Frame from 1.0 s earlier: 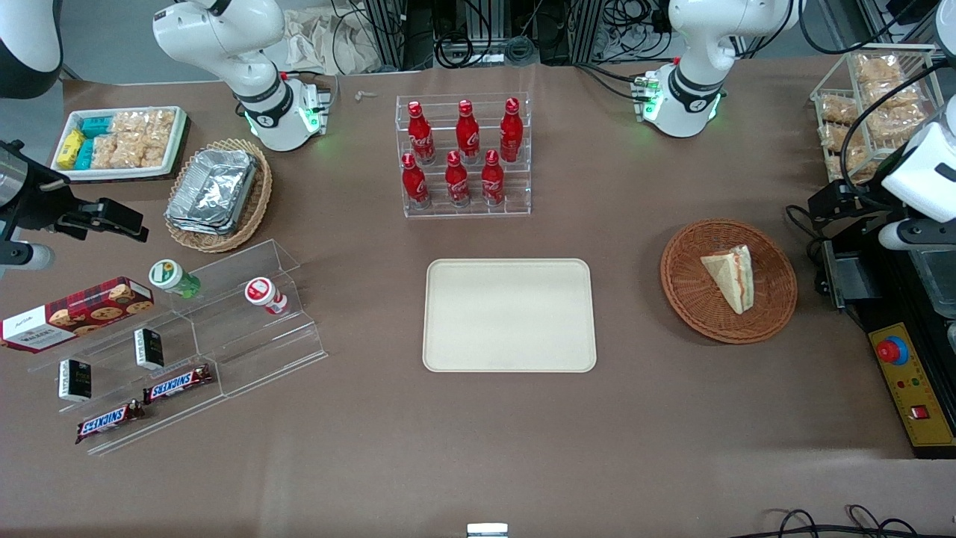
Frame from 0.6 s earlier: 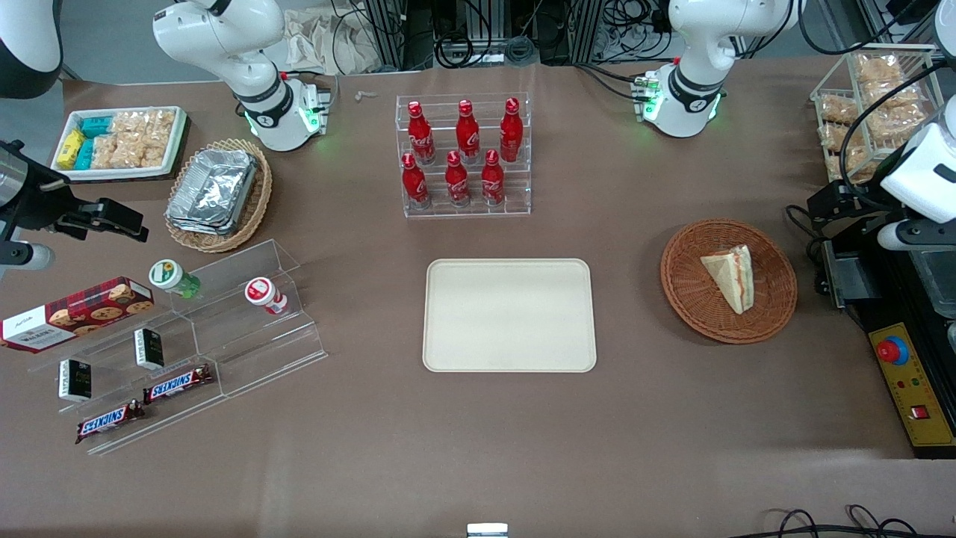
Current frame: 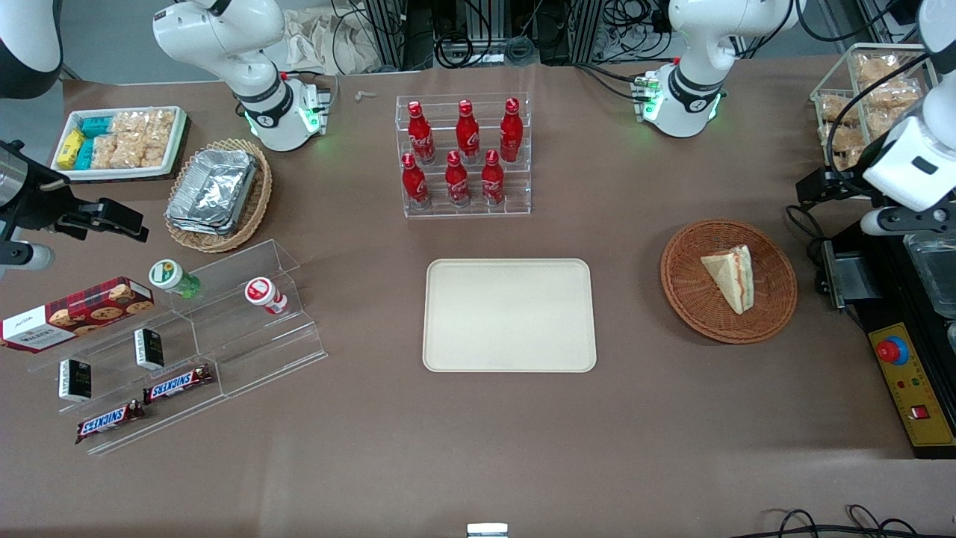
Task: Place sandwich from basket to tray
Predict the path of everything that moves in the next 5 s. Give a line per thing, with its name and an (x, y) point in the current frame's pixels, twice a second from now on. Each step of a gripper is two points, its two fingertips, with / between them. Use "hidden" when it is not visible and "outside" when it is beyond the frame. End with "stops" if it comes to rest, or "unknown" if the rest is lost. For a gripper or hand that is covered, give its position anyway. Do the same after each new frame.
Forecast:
triangular sandwich: (730, 276) (730, 276) (730, 276) (730, 276) (730, 276) (730, 276) (732, 276) (742, 276) (749, 273) (751, 267) (701, 264)
gripper: (805, 206)/(869, 202) (765, 221)/(816, 208) (744, 235)/(788, 218) (733, 251)/(774, 234) (721, 267)/(758, 247) (725, 272)/(760, 252) (725, 270)/(758, 251) (735, 266)/(745, 260) (765, 258)/(775, 253) (773, 251)/(782, 247) (702, 239)/(712, 237)

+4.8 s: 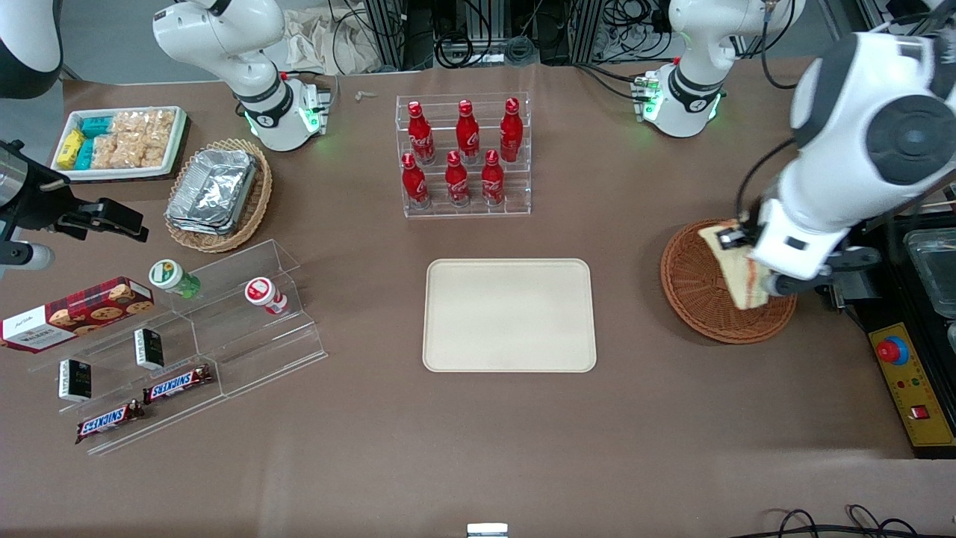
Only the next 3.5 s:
triangular sandwich: (739, 263) (653, 266) hidden hidden hidden hidden (571, 312) (571, 312)
gripper: (737, 244)/(746, 241) (655, 240)/(663, 238) (581, 273)/(589, 271) (573, 294)/(580, 293) (566, 301)/(585, 298) (577, 308)/(620, 297) (674, 299)/(724, 284) (751, 287)/(808, 272)

